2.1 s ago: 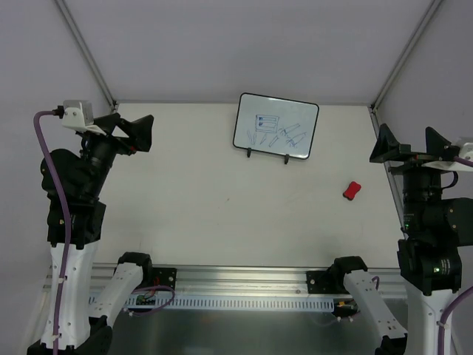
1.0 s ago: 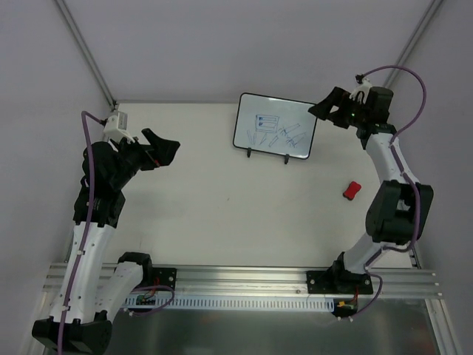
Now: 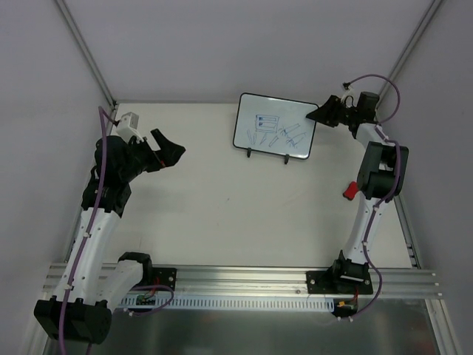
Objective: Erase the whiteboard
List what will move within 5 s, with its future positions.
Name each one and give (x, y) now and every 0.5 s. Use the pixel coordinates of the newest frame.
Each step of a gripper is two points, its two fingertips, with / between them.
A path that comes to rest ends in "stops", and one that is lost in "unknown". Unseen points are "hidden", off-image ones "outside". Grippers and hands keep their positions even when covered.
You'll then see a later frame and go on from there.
black-framed whiteboard: (276, 126) (275, 125) (274, 119) (275, 111) (261, 127) (239, 152) (237, 151) (235, 152) (234, 149) (233, 144) (233, 140)
robot's left gripper: (162, 153)/(184, 148) (162, 151)/(184, 146) (162, 152)/(184, 147) (162, 151)/(184, 147) (162, 149)/(186, 153) (177, 145)/(197, 150) (178, 146)/(190, 147) (187, 144)/(192, 145) (190, 145)/(193, 145) (192, 143)/(194, 144) (194, 140)/(194, 140)
robot's right gripper: (307, 116)/(313, 118) (307, 118)/(307, 119) (305, 111)/(305, 111) (311, 99)/(311, 99) (291, 119)/(291, 119) (272, 132)/(272, 132) (273, 129)/(273, 129) (271, 129)/(271, 129) (270, 127)/(270, 127) (270, 122)/(270, 122) (270, 117)/(270, 117)

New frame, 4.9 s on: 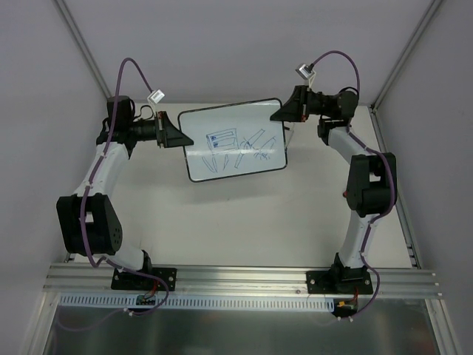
black-framed whiteboard: (233, 140) (231, 143) (230, 141) (214, 146) (208, 152) (203, 158) (202, 161) (202, 163) (203, 163) (207, 168) (220, 178)
red bone-shaped eraser: (352, 190) (352, 190) (352, 190) (352, 190) (352, 190) (352, 190) (352, 190) (352, 190) (344, 186) (298, 169) (228, 168)
robot's left gripper: (194, 140)/(194, 140) (194, 139)/(194, 140) (192, 136)/(192, 136) (184, 144)/(184, 144) (179, 152)/(180, 152) (177, 159)/(177, 159) (176, 161)/(177, 161) (176, 163)/(177, 162) (176, 163)/(177, 163) (181, 167)/(182, 166) (193, 176)/(194, 176)
robot's right gripper: (270, 117)/(270, 117) (272, 113)/(269, 113) (287, 116)/(283, 121) (300, 118)/(303, 122) (329, 131)/(350, 140) (353, 180)/(369, 190) (350, 186)/(360, 193) (348, 186)/(357, 192) (350, 189)/(354, 192) (292, 162)/(296, 162) (223, 174)/(226, 172)

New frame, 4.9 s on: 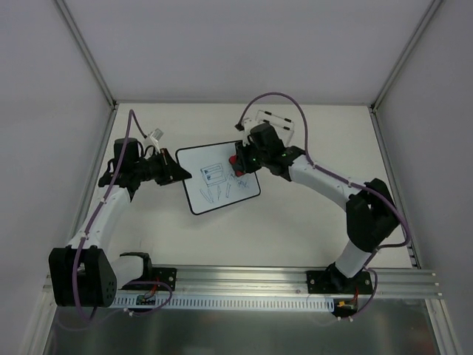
black-framed whiteboard: (219, 177) (222, 180) (222, 180) (222, 181) (221, 180) (218, 177) (216, 172) (215, 168) (215, 168) (218, 174) (218, 176)
red bone-shaped eraser: (236, 166) (207, 175) (242, 169) (216, 175) (233, 177) (229, 178) (222, 182) (235, 186) (233, 185) (217, 172) (236, 165)
robot's left gripper: (190, 175)/(191, 174) (193, 177)/(194, 177) (193, 178)/(194, 178) (193, 179)/(193, 178) (192, 179)/(193, 178) (191, 174)/(192, 174) (190, 174)/(191, 174) (191, 171)/(192, 171) (192, 173)/(193, 173) (194, 182)/(195, 182) (194, 183)/(195, 183)
robot's right gripper: (236, 166)/(240, 165) (208, 176)/(211, 174) (240, 171)/(244, 170) (204, 177)/(207, 175) (237, 178)/(241, 178) (233, 177)/(238, 176) (200, 190)/(204, 188) (244, 189)/(248, 188) (231, 186)/(235, 185) (206, 171)/(210, 170) (250, 165)/(254, 165)

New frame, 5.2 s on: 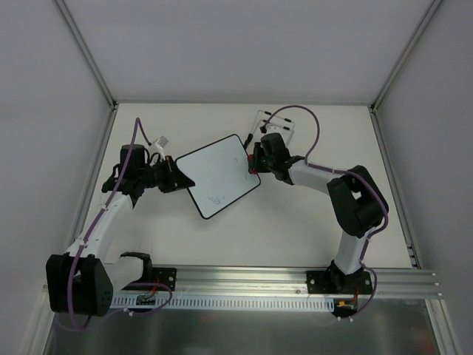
black-framed whiteboard: (218, 176) (218, 177) (218, 177) (216, 175) (210, 170) (210, 171) (209, 169) (207, 167) (207, 166) (207, 166) (209, 170)
red bone-shaped eraser: (253, 164) (219, 158) (237, 161) (248, 175) (230, 180) (236, 179) (229, 185) (222, 190) (217, 189) (204, 185) (235, 187)
robot's right gripper: (250, 165)/(254, 165) (218, 160)/(221, 158) (236, 162)/(239, 161) (247, 178)/(251, 177) (225, 182)/(228, 180) (231, 181)/(234, 180) (201, 196)/(203, 194) (214, 194)/(217, 193) (217, 190)/(220, 189) (199, 186)/(202, 185) (239, 189)/(243, 188)

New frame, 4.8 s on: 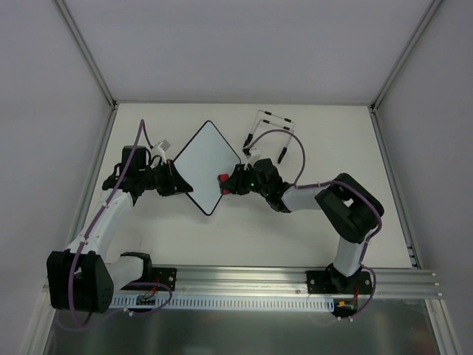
black-framed whiteboard: (208, 168) (213, 173) (215, 170) (221, 171) (231, 172) (235, 174) (238, 176) (241, 173) (256, 152) (273, 125) (280, 111)
red bone-shaped eraser: (225, 184) (254, 191) (264, 205) stops
robot's left gripper: (192, 188)/(193, 188) (194, 191)/(195, 191) (192, 186)/(193, 186) (194, 177)/(195, 178) (198, 174)/(199, 175) (200, 175)/(201, 176) (201, 175)/(201, 176) (198, 169)/(206, 180) (174, 163)/(194, 167) (163, 175)/(186, 175) (162, 177)/(186, 176)
robot's right gripper: (222, 185)/(225, 184) (253, 191)/(257, 190) (264, 206)/(274, 204) (265, 193)/(285, 186) (271, 149)/(283, 139) (269, 154)/(272, 146) (275, 151)/(275, 150) (277, 151)/(277, 150) (290, 135)/(290, 135) (304, 106)/(304, 106) (311, 92)/(311, 92)

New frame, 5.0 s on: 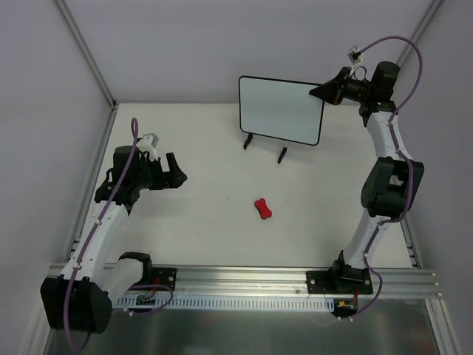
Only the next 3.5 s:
black-framed whiteboard: (281, 110) (277, 109) (270, 121) (272, 125) stops
robot's left gripper: (163, 178)/(186, 176) (163, 179)/(186, 177) (165, 179)/(187, 178) (166, 179)/(188, 178) (167, 179)/(189, 178) (165, 174)/(187, 174) (144, 150)/(172, 150) (101, 131)/(138, 129)
robot's right gripper: (311, 91)/(311, 91) (305, 91)/(305, 91) (300, 109)/(300, 109) (301, 122)/(302, 121) (301, 129)/(306, 129) (325, 133)/(338, 133) (365, 120)/(396, 124) (379, 114)/(415, 119)

